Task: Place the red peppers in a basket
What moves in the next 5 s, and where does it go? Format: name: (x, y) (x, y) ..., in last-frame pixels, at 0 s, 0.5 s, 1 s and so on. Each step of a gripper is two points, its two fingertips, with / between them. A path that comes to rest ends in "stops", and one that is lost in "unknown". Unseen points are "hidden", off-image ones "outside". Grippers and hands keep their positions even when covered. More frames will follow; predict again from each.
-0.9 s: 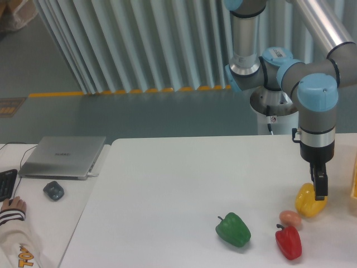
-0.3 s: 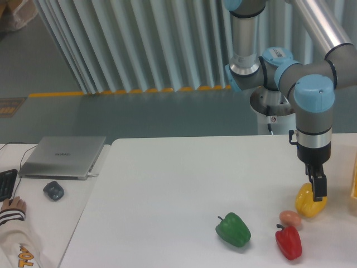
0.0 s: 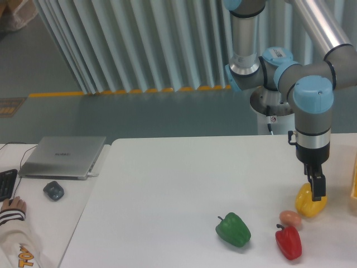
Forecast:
gripper: (316, 199)/(308, 175) (315, 199)/(304, 176) (316, 200)/(304, 177) (308, 204)/(286, 185) (311, 213)/(278, 202) (315, 223)/(280, 220) (306, 229)/(271, 229) (308, 233)/(273, 233) (309, 238)/(275, 237) (309, 240)/(275, 239) (310, 241)/(280, 240)

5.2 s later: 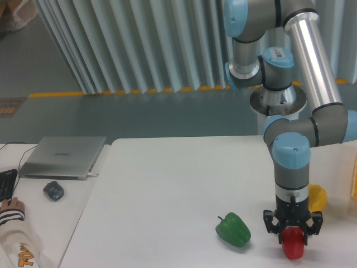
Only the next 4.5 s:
red bell pepper: (292, 242) (289, 231) (287, 211) (303, 196) (334, 185) (356, 178) hidden hidden hidden hidden
gripper: (305, 242)/(283, 241) (299, 237)/(283, 236) (292, 211)/(278, 205) (307, 198)/(296, 188) (342, 188)/(334, 177) outside outside outside outside outside

